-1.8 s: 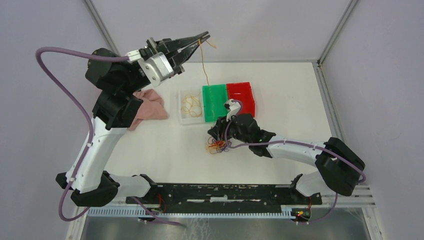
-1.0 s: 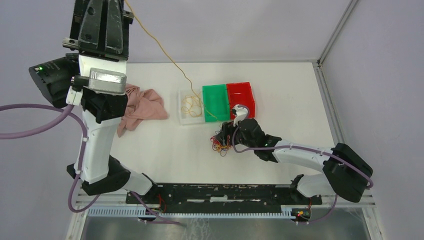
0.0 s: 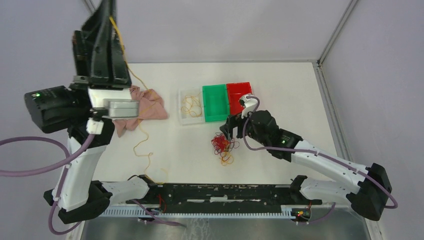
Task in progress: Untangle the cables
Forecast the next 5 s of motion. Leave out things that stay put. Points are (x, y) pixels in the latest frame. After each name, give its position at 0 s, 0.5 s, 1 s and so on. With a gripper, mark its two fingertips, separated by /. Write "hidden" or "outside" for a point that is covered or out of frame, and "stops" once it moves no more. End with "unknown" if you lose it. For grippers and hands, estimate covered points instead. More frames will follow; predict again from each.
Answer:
yellow cable: (138, 113) (186, 83) (190, 112) (192, 93) (191, 83) (188, 80) (190, 86) (193, 96) (193, 100) stops
robot's left gripper: outside (183, 27)/(183, 27) (192, 32)/(192, 32) (180, 23)/(180, 23) (181, 14)/(181, 14) (172, 9)/(172, 9) (177, 22)/(177, 22) (184, 64)/(184, 64) (187, 82)/(187, 82) (187, 86)/(187, 86) (180, 89)/(180, 89)
robot's right gripper: (221, 127)/(236, 120) (197, 115)/(209, 107) (191, 105)/(204, 99) (200, 98)/(216, 94) (212, 97)/(228, 95) (222, 99)/(238, 98) (224, 102)/(240, 101) (232, 101)/(249, 102) (236, 102)/(253, 103) (238, 103)/(254, 105) (235, 103)/(250, 105)

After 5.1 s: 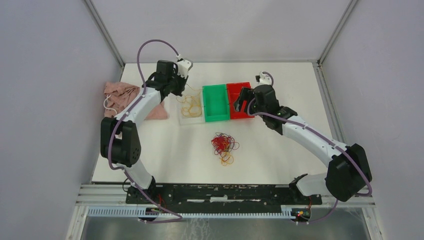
robot's left gripper: (185, 89)/(185, 89) (187, 93)/(190, 94) (186, 96)/(197, 103) (199, 97)/(205, 107) (208, 101)/(210, 109) (210, 98)/(213, 105) (210, 100)/(212, 102) (206, 97)/(206, 97) (193, 100)/(193, 100) (193, 102)/(193, 102) (189, 95)/(196, 105)
robot's right gripper: (235, 103)/(250, 106) (236, 106)/(251, 108) (236, 106)/(251, 108) (236, 106)/(250, 108) (239, 105)/(253, 107) (241, 106)/(255, 109) stops

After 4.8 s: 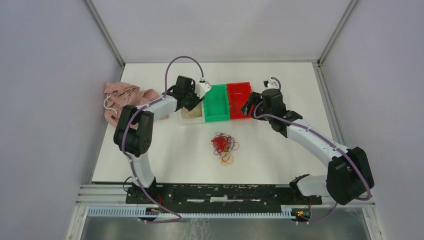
robot's left gripper: (191, 100)/(196, 106) (185, 82)/(196, 97) (180, 74)/(193, 91) (184, 96)/(194, 114) (193, 130)/(196, 149) (194, 129)/(196, 149) (197, 136)/(196, 153) (215, 160)/(207, 171) (226, 152)/(220, 160) (222, 154)/(221, 156) (222, 156)/(222, 156)
robot's right gripper: (242, 108)/(254, 111) (240, 110)/(253, 113) (221, 134)/(235, 129) (219, 134)/(221, 132) (236, 127)/(242, 127) (214, 140)/(225, 131) (224, 136)/(226, 136) (227, 134)/(228, 134) (227, 135)/(228, 135) (228, 134)/(229, 134) (229, 132)/(230, 132)

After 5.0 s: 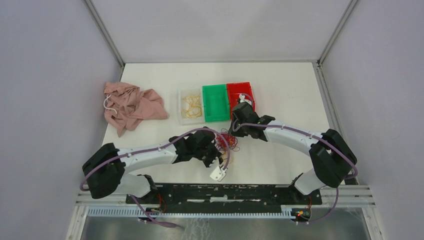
yellow cable: (225, 154) (225, 144) (223, 134) (219, 126) (220, 129) (220, 130) (221, 122) (227, 102) (230, 71) (224, 51) (220, 56)
red cable: (227, 141) (230, 140) (232, 142) (230, 144) (229, 148) (229, 149) (229, 147) (229, 149) stops
purple cable: (227, 141) (227, 143) (224, 143) (218, 142) (219, 141) stops
robot's left gripper: (221, 155)/(221, 155) (215, 139)/(215, 139) (211, 102)/(211, 102) (212, 96)/(212, 96) (217, 101)/(217, 101) (220, 104)/(220, 104) (224, 99)/(224, 99) (219, 70)/(219, 70) (202, 35)/(202, 35) outside outside
robot's right gripper: (229, 132)/(230, 132) (236, 134)/(237, 134) (245, 138)/(245, 138) (239, 125)/(254, 124) (225, 116)/(239, 108) (211, 121)/(222, 113) (207, 121)/(218, 117) (214, 130)/(226, 127) (220, 138)/(232, 136) (223, 139)/(235, 137) (225, 139)/(238, 137)

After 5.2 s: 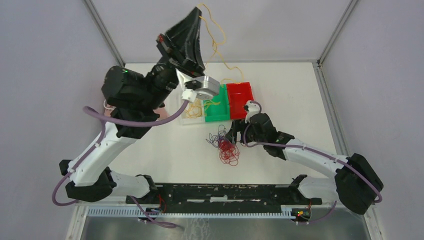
yellow cable: (218, 58) (219, 77) (212, 88) (197, 83) (196, 90) (194, 97) (193, 100) (190, 102) (191, 105) stops
robot's left gripper: (200, 9)/(200, 9) (207, 33)/(207, 33) (203, 44)/(203, 44) (181, 45)/(181, 45) (188, 60)/(188, 60) (176, 73)/(176, 73) (166, 67)/(166, 67) (167, 72)/(167, 72) (190, 80)/(190, 80) (186, 94)/(186, 94) (190, 98)/(190, 98)
robot's right gripper: (226, 135)/(240, 132) (232, 130)/(248, 126) (236, 127)/(252, 125) (237, 126)/(254, 124) (238, 127)/(255, 124) (238, 127)/(255, 124) (238, 127)/(255, 125) (238, 127)/(255, 125) (241, 127)/(257, 125) stops

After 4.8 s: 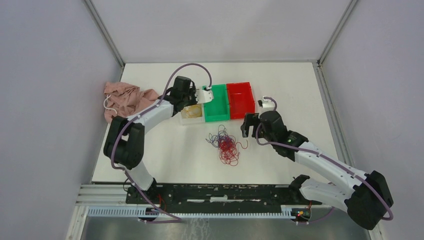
robot's left gripper: (189, 97)/(189, 97) (190, 102)/(190, 102) (186, 80)/(192, 97) (189, 95)/(194, 112) (208, 129)/(208, 146) (211, 128)/(210, 138) (211, 130)/(207, 137) (212, 137)/(211, 137) (214, 124)/(214, 124) (219, 107)/(219, 107) (224, 106)/(224, 106)
robot's right gripper: (242, 127)/(259, 125) (243, 125)/(259, 125) (242, 124)/(258, 124) (239, 128)/(253, 128) (241, 138)/(254, 139) (246, 136)/(260, 137) (246, 136)/(260, 137) (246, 135)/(260, 136) (244, 132)/(259, 133) (238, 122)/(253, 122) (233, 115)/(246, 114)

